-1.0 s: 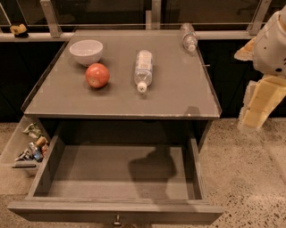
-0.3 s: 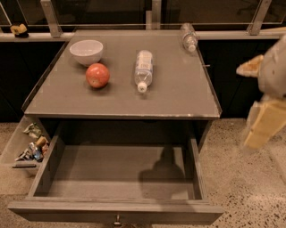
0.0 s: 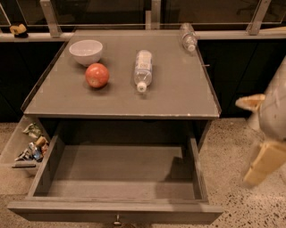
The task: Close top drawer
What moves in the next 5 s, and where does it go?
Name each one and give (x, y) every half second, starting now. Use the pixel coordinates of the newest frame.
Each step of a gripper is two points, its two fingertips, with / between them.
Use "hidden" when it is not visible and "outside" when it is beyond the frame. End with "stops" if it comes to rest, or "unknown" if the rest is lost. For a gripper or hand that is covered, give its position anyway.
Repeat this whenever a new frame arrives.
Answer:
gray wooden drawer: (119, 174) (119, 174) (119, 174) (119, 174) (119, 174) (119, 173) (119, 172) (120, 168) (121, 158) (122, 154) (122, 151)
robot gripper with yellow fingers: (236, 103)/(248, 184) (235, 156)/(243, 217) outside outside outside outside outside (195, 211)/(198, 226) (202, 195)/(203, 226) (204, 188)/(202, 226) (206, 182)/(201, 226)

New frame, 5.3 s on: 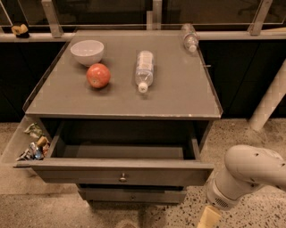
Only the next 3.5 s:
gray wooden drawer: (123, 148) (123, 147) (123, 145) (124, 143) (124, 142) (124, 141) (125, 138) (126, 134)
robot gripper with yellow fingers: (207, 178)/(200, 226) (205, 171)/(202, 220) (201, 158)/(204, 210) (195, 142)/(205, 200) (192, 150)/(203, 209) (191, 163)/(199, 219) (194, 159)/(192, 208) (196, 155)/(186, 198)

